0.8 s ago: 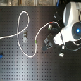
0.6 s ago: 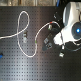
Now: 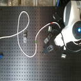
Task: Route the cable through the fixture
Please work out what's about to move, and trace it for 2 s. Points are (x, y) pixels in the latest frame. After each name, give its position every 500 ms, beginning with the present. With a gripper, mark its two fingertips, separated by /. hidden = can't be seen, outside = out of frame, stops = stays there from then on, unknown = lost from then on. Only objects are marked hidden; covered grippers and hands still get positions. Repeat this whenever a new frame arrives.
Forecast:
robot's right gripper: (62, 35)/(63, 35) (62, 35)/(63, 34) (61, 37)/(61, 36) (60, 35)/(61, 35) (59, 35)/(60, 35)

